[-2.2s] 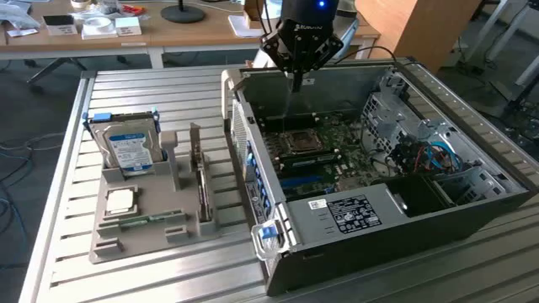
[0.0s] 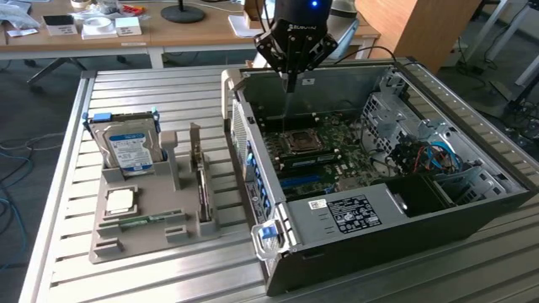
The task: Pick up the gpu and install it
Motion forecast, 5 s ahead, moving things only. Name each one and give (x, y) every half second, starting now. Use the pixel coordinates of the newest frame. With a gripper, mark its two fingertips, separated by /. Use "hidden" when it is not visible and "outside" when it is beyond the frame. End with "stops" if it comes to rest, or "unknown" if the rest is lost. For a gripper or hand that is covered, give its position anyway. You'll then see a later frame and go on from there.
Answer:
gripper: (287, 88)/(287, 88) (286, 88)/(285, 88) (283, 88)/(283, 88) (280, 89)/(280, 89) (278, 89)/(278, 89) (275, 89)/(275, 89) (272, 89)/(272, 89) (264, 90)/(264, 90) (258, 91)/(258, 91) (256, 91)/(255, 91) (251, 91)/(251, 91)

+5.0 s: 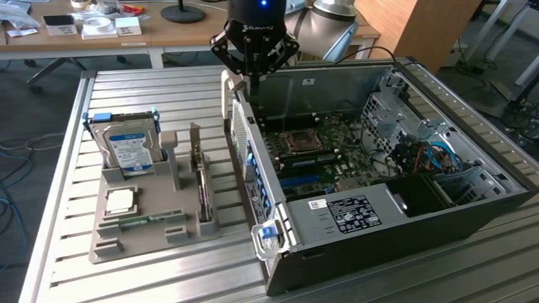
gripper: (251, 91)/(251, 91) (243, 92)/(242, 92) (236, 93)/(235, 93) (229, 94)/(229, 94) (224, 94)/(223, 94) (216, 95)/(216, 95) (210, 96)/(209, 96) (205, 97)/(205, 97) (201, 97)/(201, 97) stops

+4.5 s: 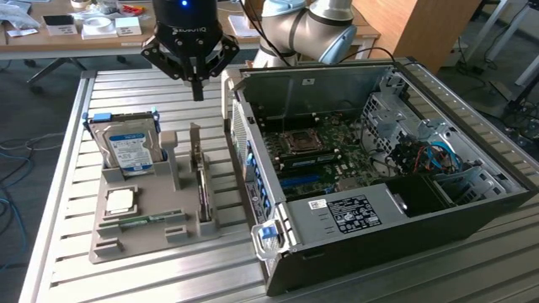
gripper: (198, 97)/(198, 97) (198, 97)/(197, 97) (197, 99)/(197, 99) (197, 101)/(197, 101) (197, 105)/(197, 105) (198, 108)/(198, 108) (198, 112)/(198, 112) (199, 115)/(198, 115) (199, 118)/(199, 118) (199, 122)/(199, 122) (200, 126)/(199, 126)

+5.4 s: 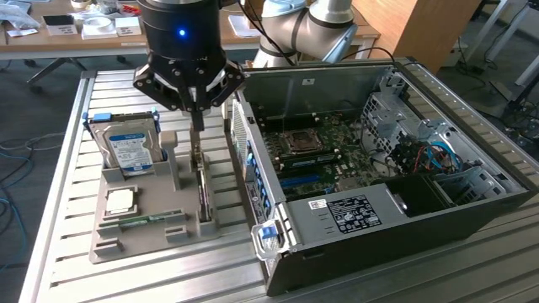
gripper: (199, 128)/(199, 128) (198, 129)/(198, 130) (198, 130)/(198, 130) (198, 130)/(198, 130) (197, 130)/(197, 130) (196, 130)/(196, 130) (196, 130)/(196, 130) (196, 130)/(196, 130) (196, 130)/(196, 130) (203, 130)/(189, 131) (207, 129)/(184, 131)

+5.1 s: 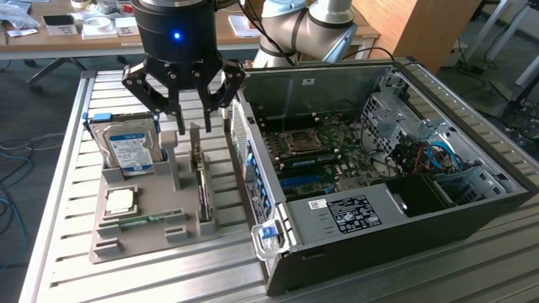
gripper: (207, 129)/(184, 131) (208, 129)/(184, 131) (208, 133)/(185, 135) (208, 136)/(185, 139) (208, 137)/(185, 139) (207, 137)/(185, 139) (208, 140)/(186, 142) (208, 144)/(186, 147) (208, 148)/(187, 151) (208, 152)/(187, 154) (208, 155)/(188, 158)

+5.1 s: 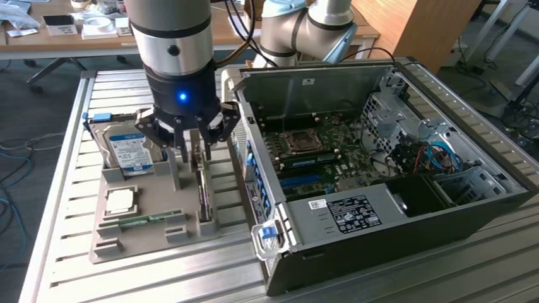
gripper: (208, 156)/(188, 158) (208, 156)/(188, 158) (208, 156)/(188, 159) (209, 159)/(188, 161) (209, 162)/(189, 165) (209, 166)/(189, 168) (209, 168)/(190, 171) (209, 169)/(190, 171) (210, 171)/(190, 173) stops

